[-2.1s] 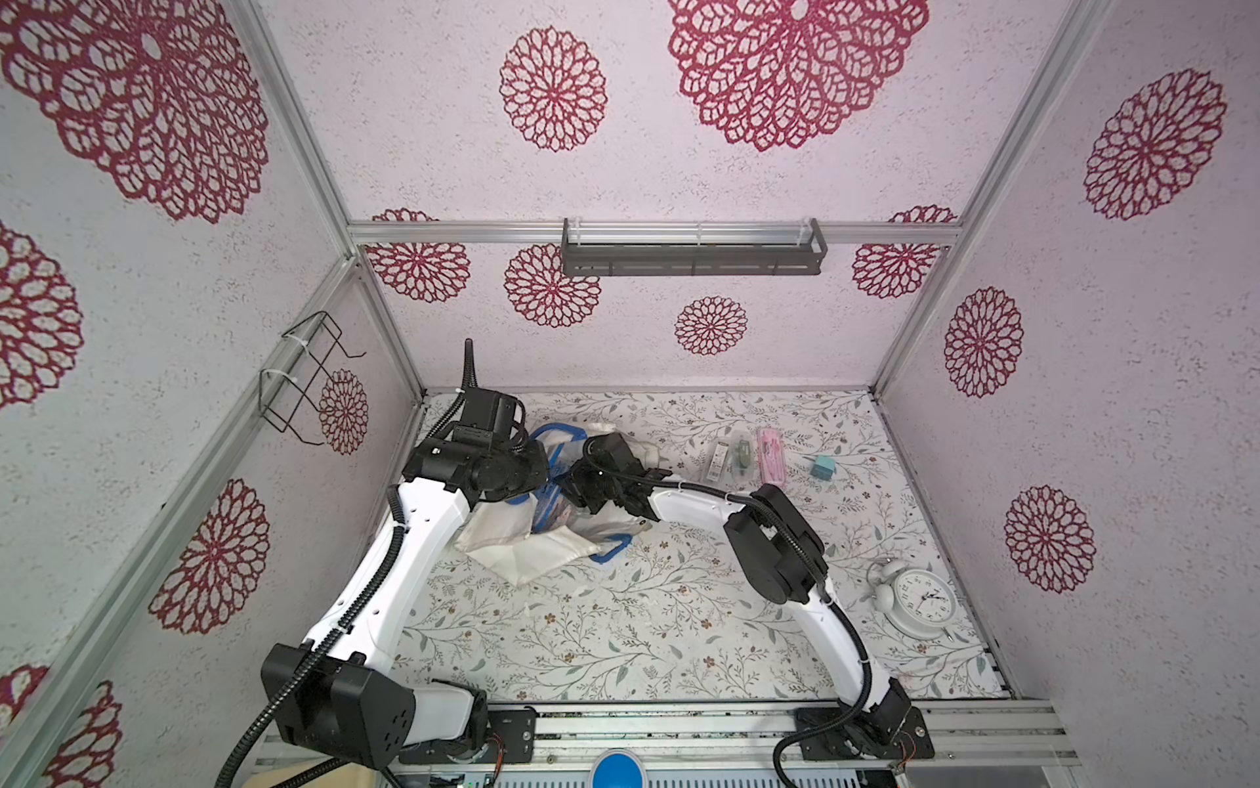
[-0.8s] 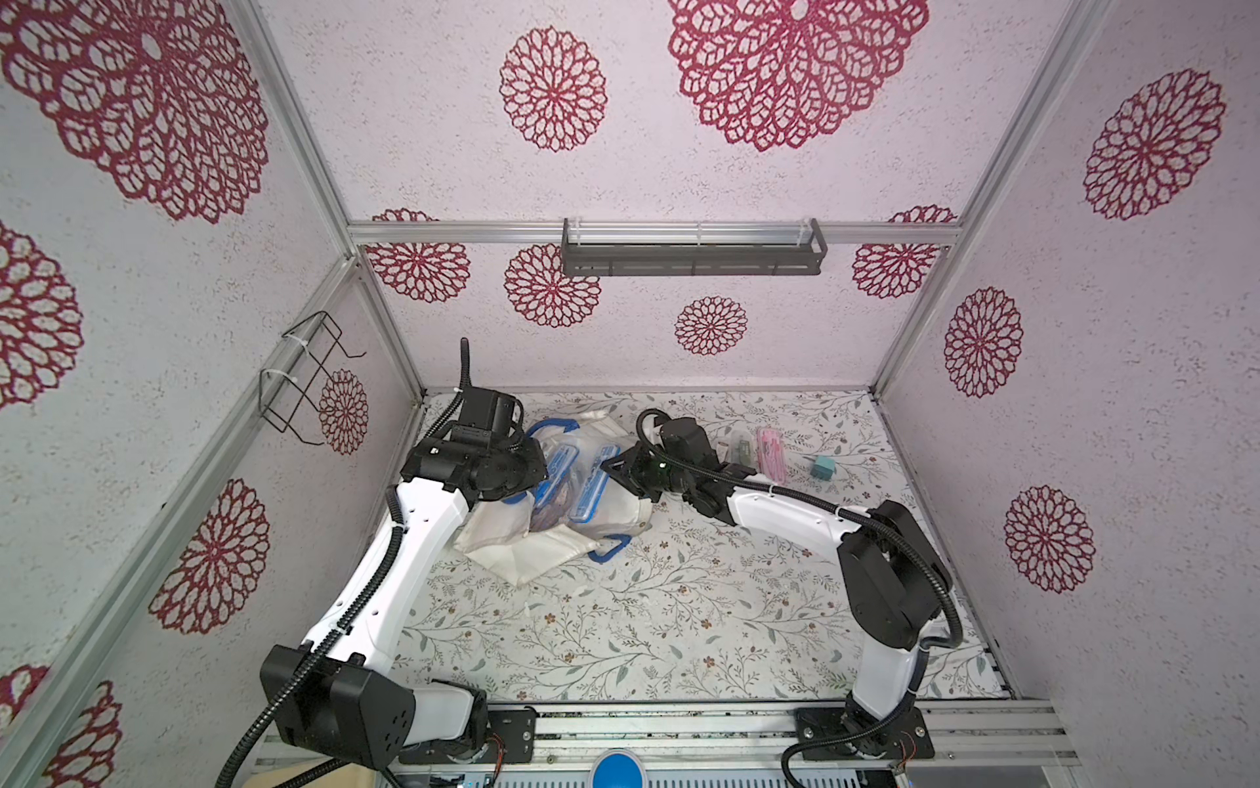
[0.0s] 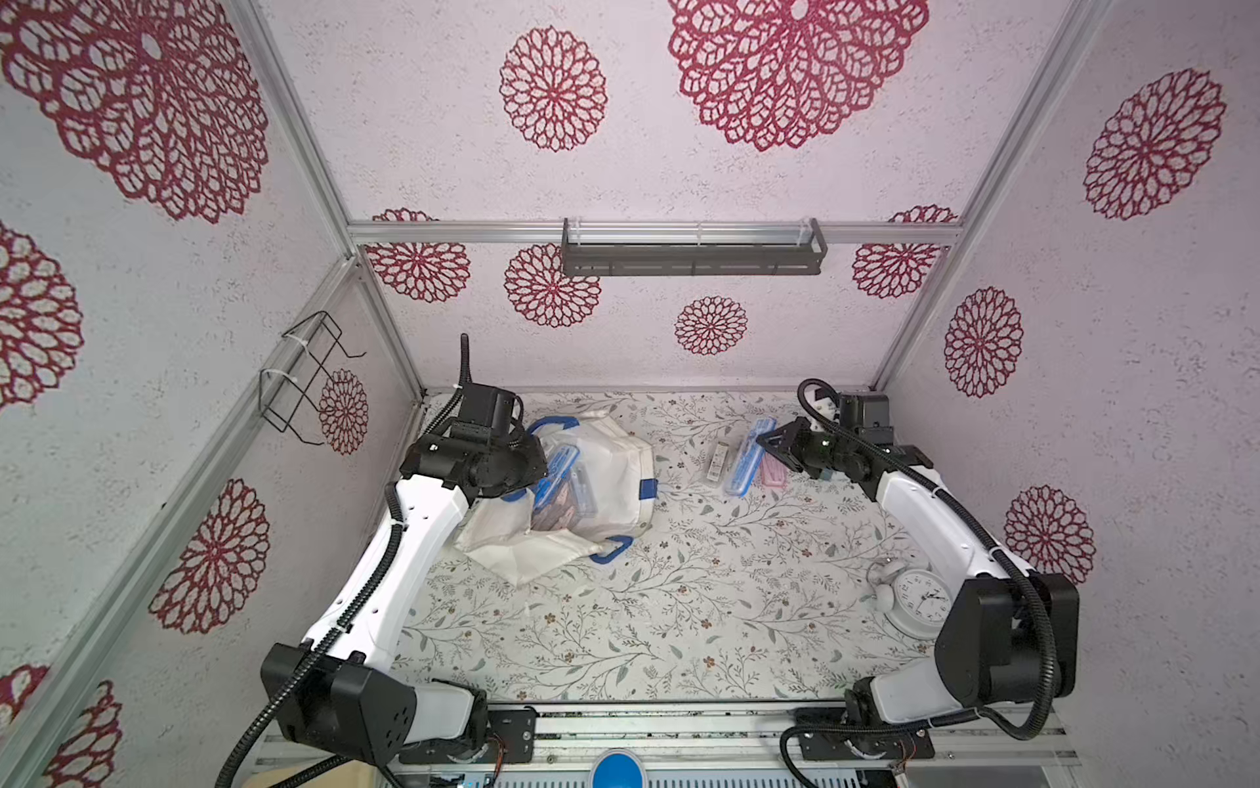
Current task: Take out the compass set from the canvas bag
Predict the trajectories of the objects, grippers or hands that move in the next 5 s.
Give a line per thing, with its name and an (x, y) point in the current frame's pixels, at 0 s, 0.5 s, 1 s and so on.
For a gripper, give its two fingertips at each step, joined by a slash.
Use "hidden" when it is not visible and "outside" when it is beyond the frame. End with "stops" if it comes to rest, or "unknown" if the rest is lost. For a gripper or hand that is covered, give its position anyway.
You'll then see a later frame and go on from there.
blue-backed compass case: (748, 455) (799, 530) stops
slim clear case: (581, 492) (581, 492) (581, 492) (581, 492) (581, 492) hidden hidden hidden (581, 512) stops
robot's right gripper: (756, 441)/(760, 445) (796, 503)/(803, 506) (787, 501)/(794, 501) (773, 520)/(795, 519) (714, 465)/(730, 468) (585, 516)/(596, 517) (559, 553)/(569, 553) (548, 553)/(561, 553) (594, 501)/(614, 507) (588, 516)/(615, 522) (578, 501)/(606, 508)

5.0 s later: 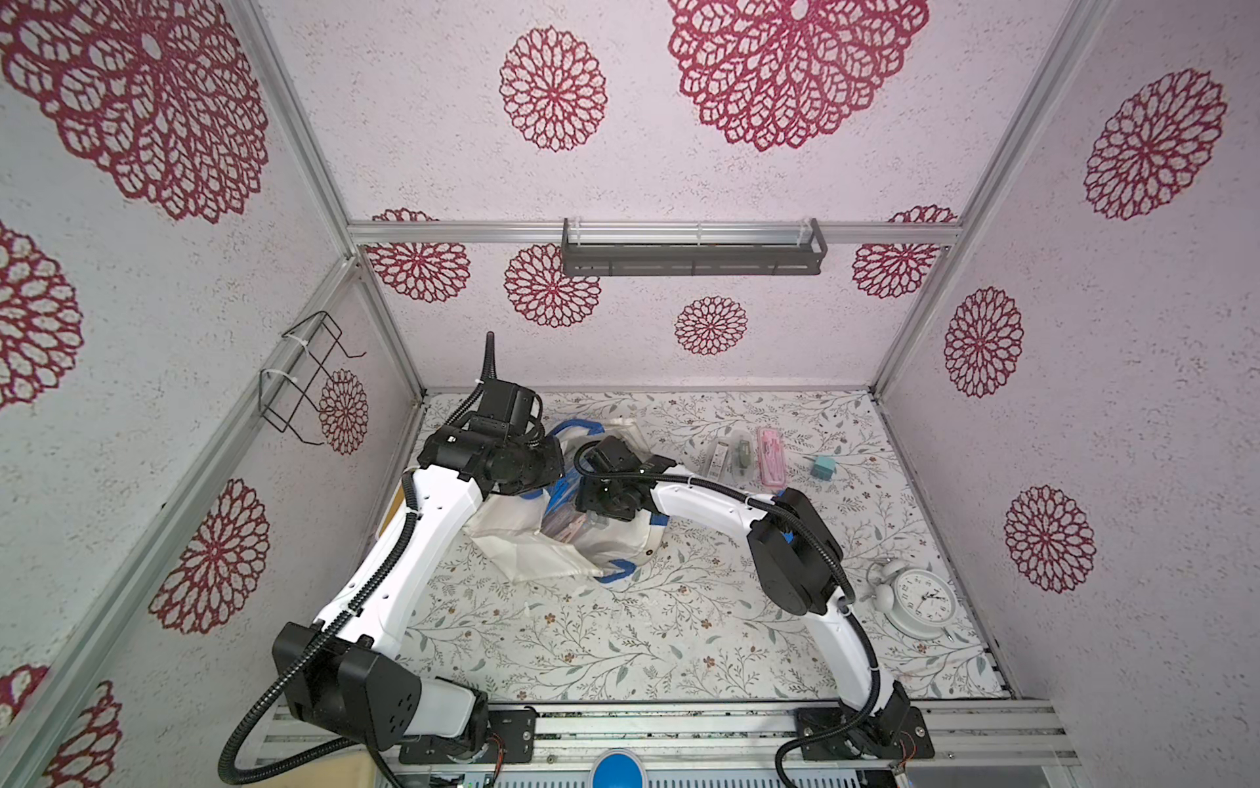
slim clear case: (579, 520) (580, 520) (585, 517) (604, 513) (661, 520) (738, 527) (748, 529) stops
robot's right gripper: (578, 501)/(606, 508) (584, 508)/(604, 514) (592, 510)/(612, 516) (603, 499)/(624, 503) (648, 506)/(671, 509) (734, 528)/(757, 532) (741, 544)/(763, 547) (741, 538)/(770, 542) (687, 494)/(707, 499) (603, 493)/(620, 501) (575, 484)/(589, 501)

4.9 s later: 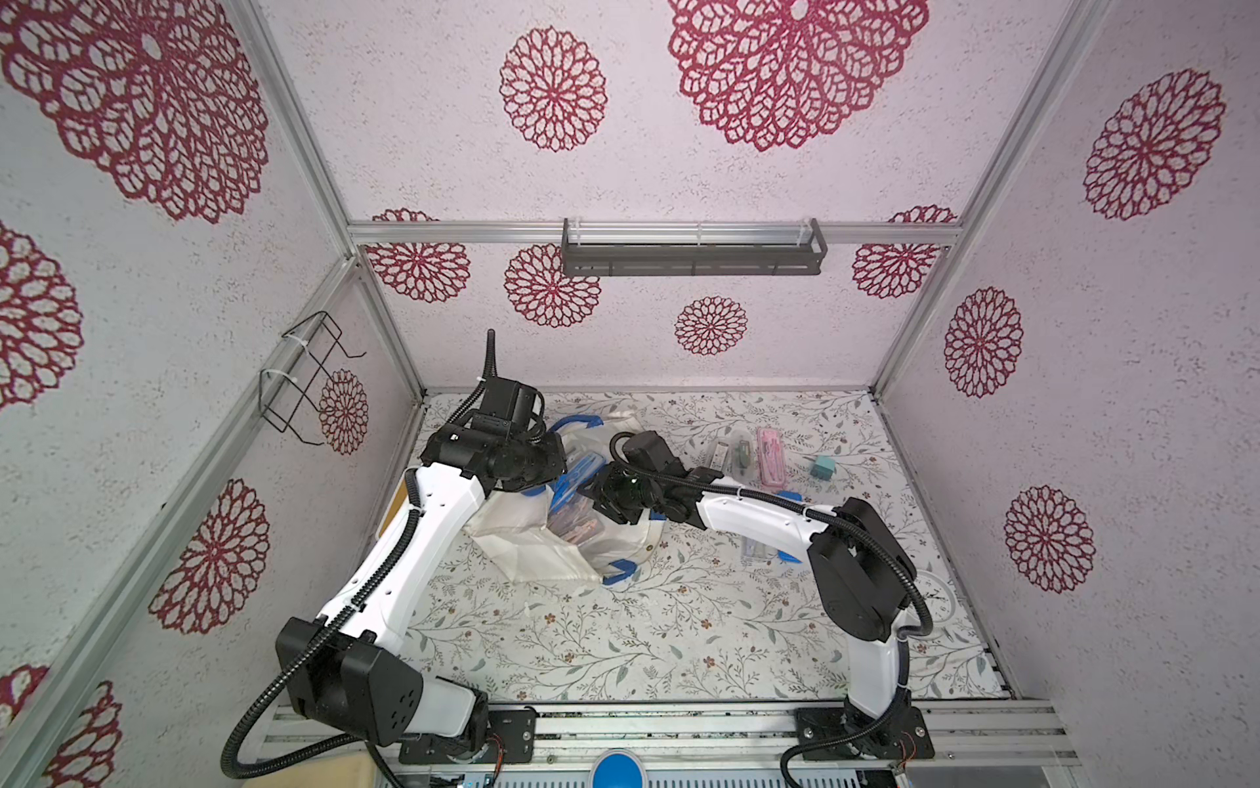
light blue compass case with clear lid: (575, 479) (573, 481) (569, 482) (565, 481) (559, 483) (563, 485) (573, 478) (617, 466) (694, 472) (724, 510) (721, 532)
robot's right gripper: (579, 489)/(593, 504) (574, 478)/(586, 497) (571, 474)/(581, 493) (568, 471)/(573, 482) (559, 466)/(563, 472) (572, 475)/(576, 480) (581, 471)/(586, 476) (616, 461)/(620, 466) (714, 443)/(719, 448) (724, 521)/(730, 525) (719, 529)/(725, 532)

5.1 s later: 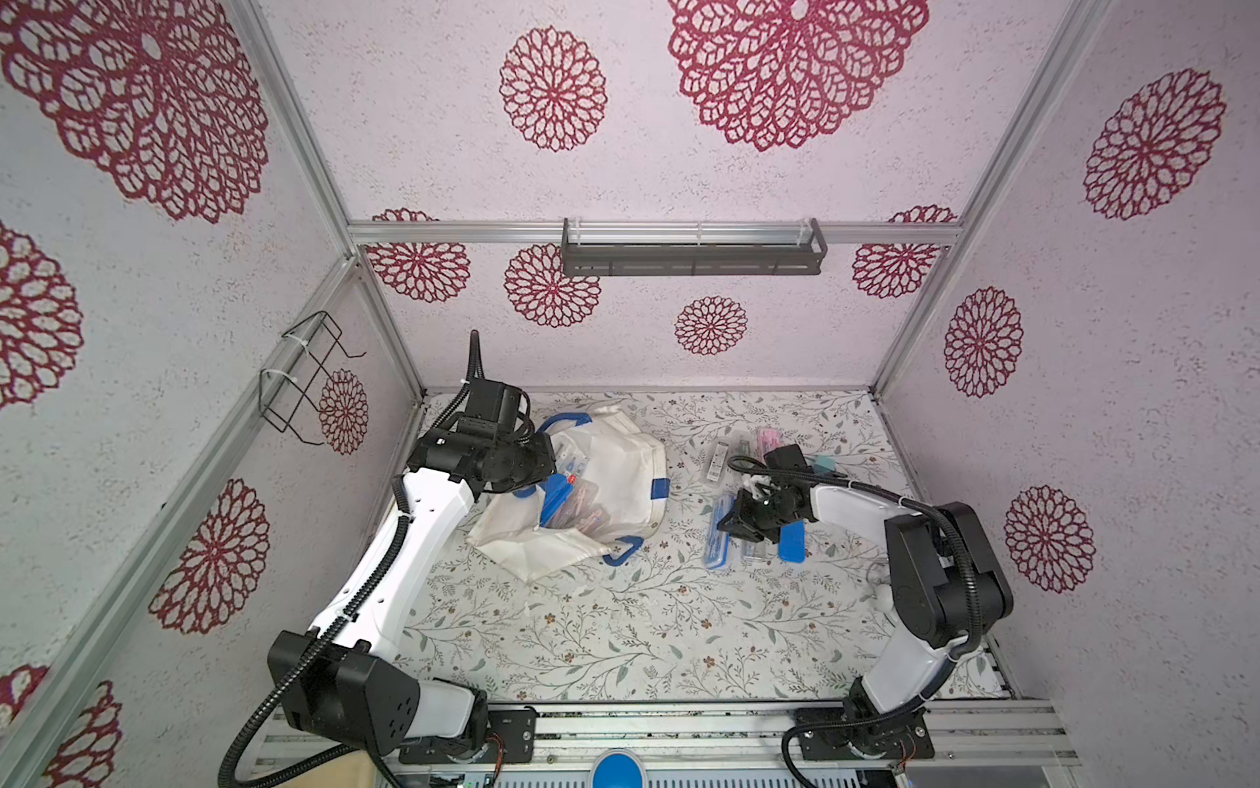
clear case with pink compass: (583, 506) (583, 506) (583, 506) (581, 504) (579, 502) hidden hidden (591, 529) stops
robot's left gripper: (549, 466)/(552, 466) (550, 467)/(553, 466) (551, 467)/(553, 466) (540, 461)/(555, 456) (546, 449)/(548, 448) (561, 436)/(563, 435) (571, 469)/(573, 469) (582, 482)/(584, 481) stops
robot's right gripper: (719, 528)/(725, 532) (726, 501)/(743, 510) (626, 488)/(633, 491) (573, 522)/(580, 524) (567, 528)/(574, 531) (542, 523)/(549, 526) (603, 502)/(621, 513) (603, 503)/(622, 518) (605, 525)/(625, 544) (590, 522)/(600, 535) (591, 522)/(595, 527)

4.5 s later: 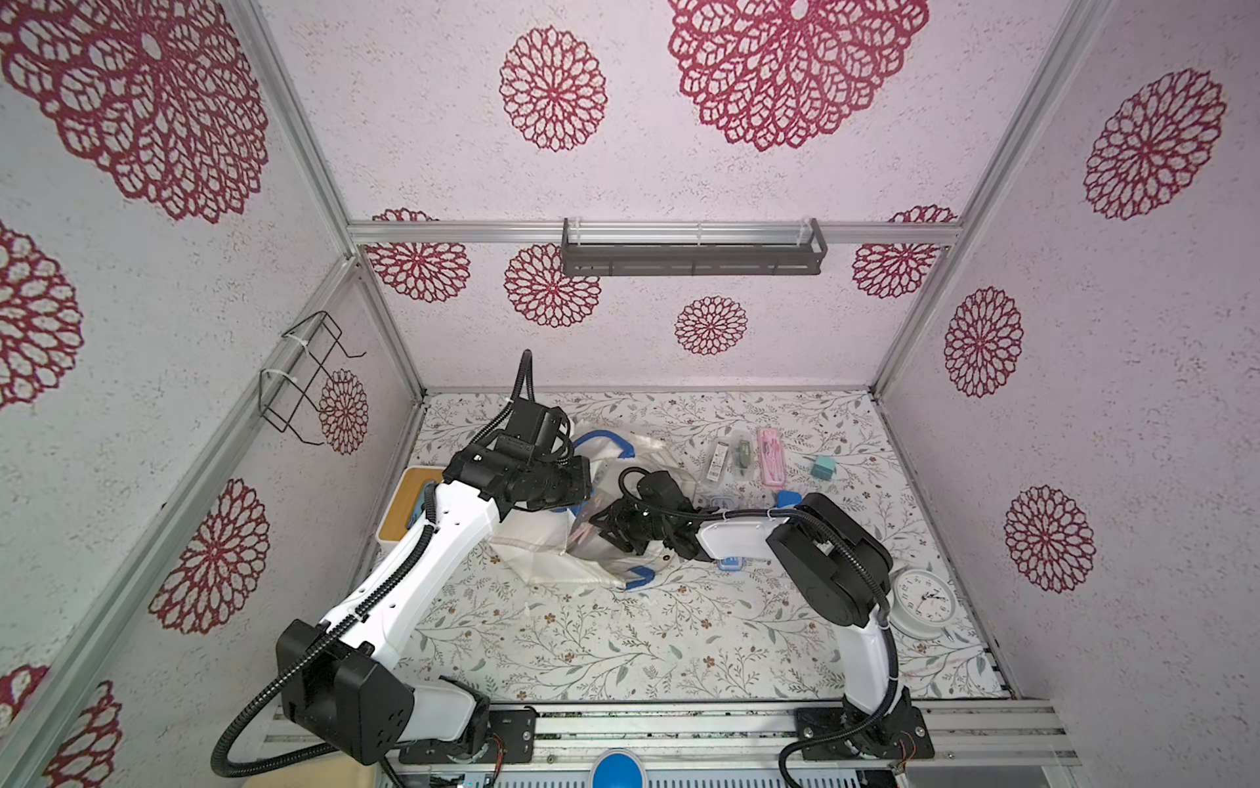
clear case with pink compass: (593, 534) (595, 529) (598, 525) (645, 502) (712, 481) (721, 507) (699, 478) (692, 465) stops
robot's left gripper: (589, 489)/(592, 489) (587, 488)/(589, 488) (585, 487)/(587, 486) (580, 480)/(582, 479) (558, 467)/(560, 467) (553, 464)/(555, 464) (548, 471)/(550, 470) (546, 474)/(548, 473) (549, 474)/(551, 473) (550, 472)/(552, 471) (556, 465)/(559, 464)
robot's right gripper: (589, 522)/(598, 534) (592, 522)/(596, 527) (610, 503)/(614, 508) (661, 482)/(665, 487) (746, 457)/(751, 462) (730, 507)/(735, 511) (703, 471)/(709, 474) (699, 446)/(704, 448) (697, 446)/(701, 449) (694, 440)/(708, 451) (696, 410)/(705, 417)

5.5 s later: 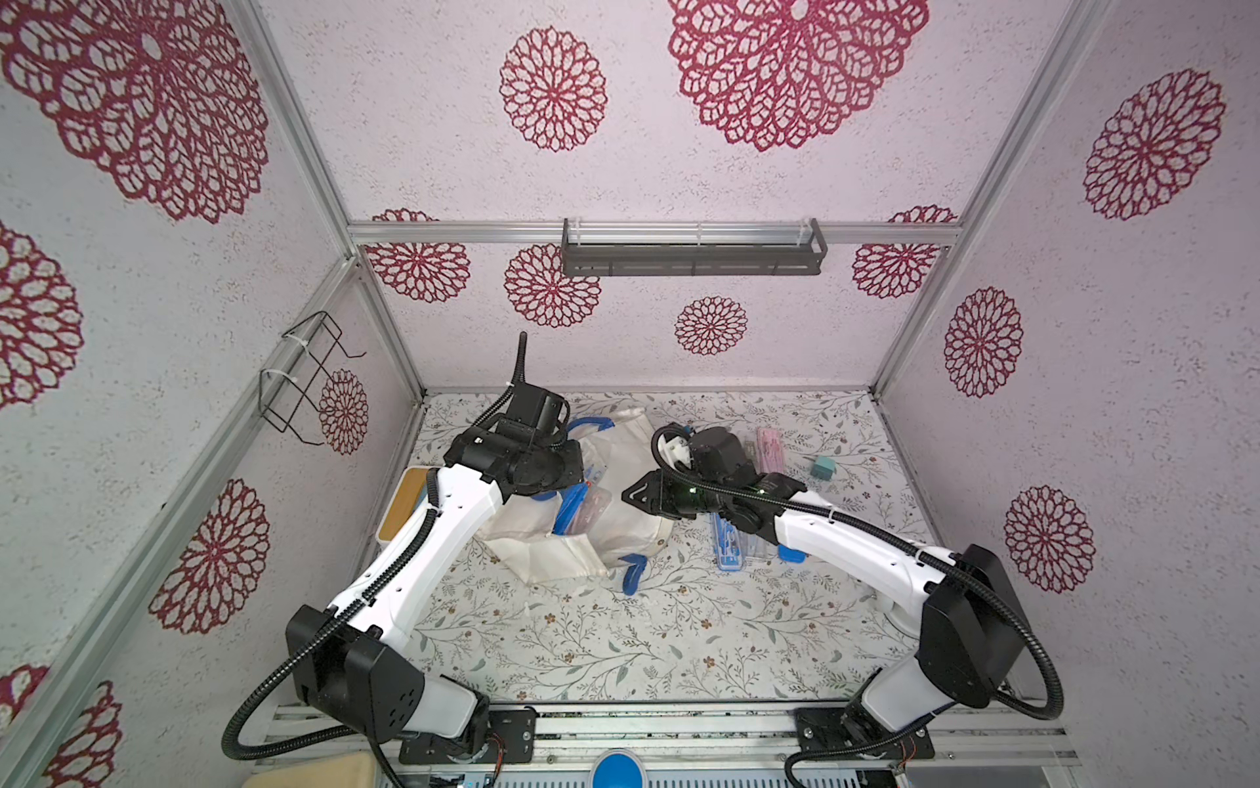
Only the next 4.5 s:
robot's right gripper: (622, 498)/(632, 500) (591, 495)/(603, 509) (585, 478)/(594, 497) (569, 478)/(578, 498) (570, 483)/(575, 496) (590, 482)/(600, 502) (594, 489)/(603, 505) (588, 487)/(598, 506) (580, 488)/(584, 496) (582, 482)/(585, 487)

